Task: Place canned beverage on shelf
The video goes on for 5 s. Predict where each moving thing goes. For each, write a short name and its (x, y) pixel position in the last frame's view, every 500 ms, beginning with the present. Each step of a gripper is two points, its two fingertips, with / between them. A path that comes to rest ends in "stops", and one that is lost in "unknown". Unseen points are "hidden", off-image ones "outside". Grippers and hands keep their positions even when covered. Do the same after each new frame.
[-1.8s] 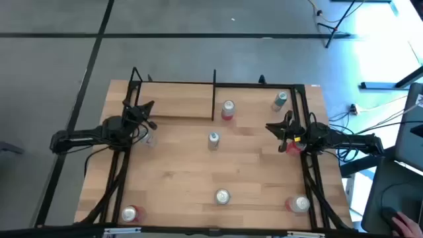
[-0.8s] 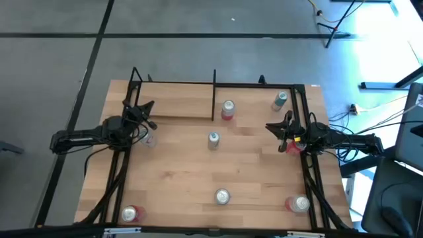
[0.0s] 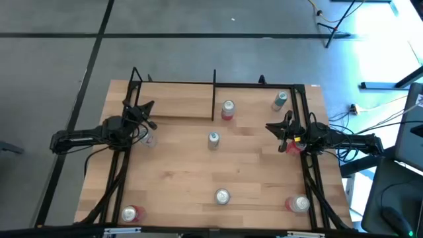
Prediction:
robot's left gripper: (154, 101)/(154, 101) (158, 104)/(158, 104) (161, 111)/(161, 111) (166, 113)/(166, 113) (180, 110)/(181, 113) (195, 113)/(196, 124) (207, 124)/(209, 135) (213, 126)/(215, 137) (212, 124)/(215, 139) (214, 126)/(219, 139) (216, 129)/(220, 141)
robot's right gripper: (266, 126)/(266, 125) (267, 125)/(267, 123) (271, 118)/(271, 116) (269, 116)/(269, 115) (262, 116)/(262, 114) (253, 114)/(253, 113) (252, 115)/(253, 114) (250, 122)/(251, 120) stops

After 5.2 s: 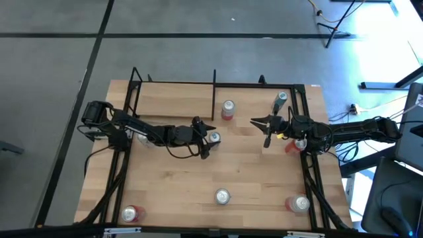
slim silver and teal can: (214, 140) (214, 139) (213, 140) (211, 148) (210, 156) (210, 158) stops
robot's left gripper: (217, 129)/(220, 142) (214, 128)/(218, 140) (215, 130)/(218, 142) (219, 149)/(216, 157) (214, 157)/(209, 165) (214, 147)/(211, 160) (209, 144)/(212, 158) (210, 146)/(214, 160) (210, 147)/(213, 161) (212, 149)/(215, 163) (213, 157)/(211, 165)
robot's right gripper: (250, 121)/(251, 120) (250, 121)/(251, 119) (250, 121)/(251, 119) (248, 125)/(248, 123) (242, 128)/(242, 126) stops

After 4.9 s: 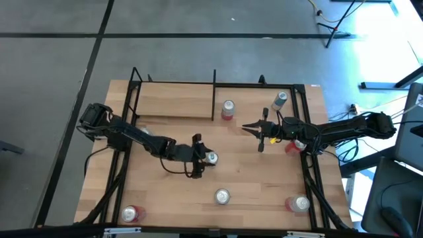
slim silver and teal can: (211, 159) (198, 171) (198, 173) (198, 175) (198, 175) (198, 175) (198, 174) (200, 170) (202, 167) (203, 163) (202, 160)
robot's left gripper: (214, 155)/(214, 163) (204, 167)/(199, 174) (205, 168)/(199, 177) (204, 164)/(198, 176) (197, 159)/(195, 173) (197, 160)/(199, 174) (200, 165)/(202, 179) (201, 167)/(202, 180) (207, 167)/(205, 176) (208, 155)/(205, 163) (209, 152)/(204, 164)

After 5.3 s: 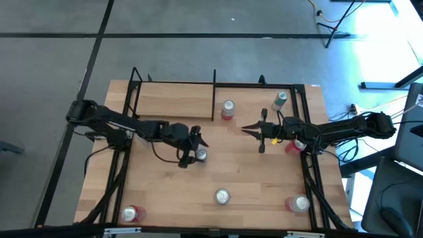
slim silver and teal can: (202, 158) (202, 158) (202, 158) (202, 158) (201, 154) (197, 136) (195, 111) (198, 97) (201, 95) (203, 96) (204, 97)
robot's left gripper: (208, 146)/(205, 160) (197, 138)/(199, 151) (201, 147)/(204, 160) (202, 148)/(206, 161) (206, 152)/(207, 160) (199, 126)/(200, 135) (195, 99)/(196, 107) (201, 87)/(201, 94) (203, 84)/(204, 90) (206, 88)/(206, 95) (207, 88)/(208, 97)

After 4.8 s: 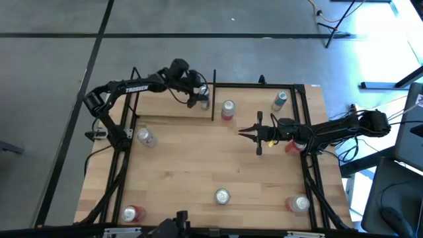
robot's left gripper: (208, 89)/(208, 98) (207, 88)/(208, 97) (207, 87)/(208, 96) (209, 88)/(210, 98) (207, 88)/(210, 99) (204, 79)/(208, 93) (204, 100)/(205, 116) (205, 108)/(205, 126) stops
robot's right gripper: (238, 133)/(238, 131) (238, 133)/(238, 131) (238, 133)/(238, 131) (238, 133)/(238, 131) (238, 133)/(238, 131) (238, 133)/(238, 131) (248, 108)/(249, 107) (277, 94)/(280, 92) (282, 94)/(293, 87) (279, 94)/(290, 89) (277, 100)/(288, 94)

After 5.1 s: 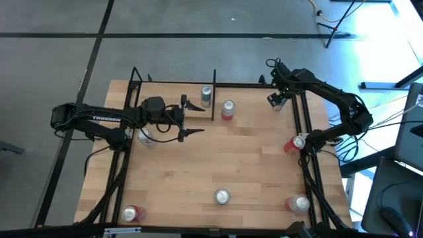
slim silver and teal can: (280, 101) (266, 112) (252, 123) (231, 137) hidden hidden (223, 141) stops
robot's left gripper: (206, 111)/(204, 129) (206, 111)/(205, 129) (206, 113)/(204, 131) (206, 113)/(205, 131) (205, 113)/(205, 130) (205, 113)/(205, 130) (209, 111)/(210, 127) (217, 123)/(222, 137) (220, 128)/(226, 142) (222, 129)/(228, 142) (225, 130)/(229, 142)
robot's right gripper: (277, 100)/(288, 94) (276, 103)/(282, 99) (257, 118)/(262, 111) (230, 136)/(233, 127) (223, 140)/(225, 131) (222, 142)/(225, 127) (238, 138)/(241, 121) (242, 115)/(249, 98) (242, 122)/(247, 105) (242, 126)/(245, 109) (242, 126)/(245, 109)

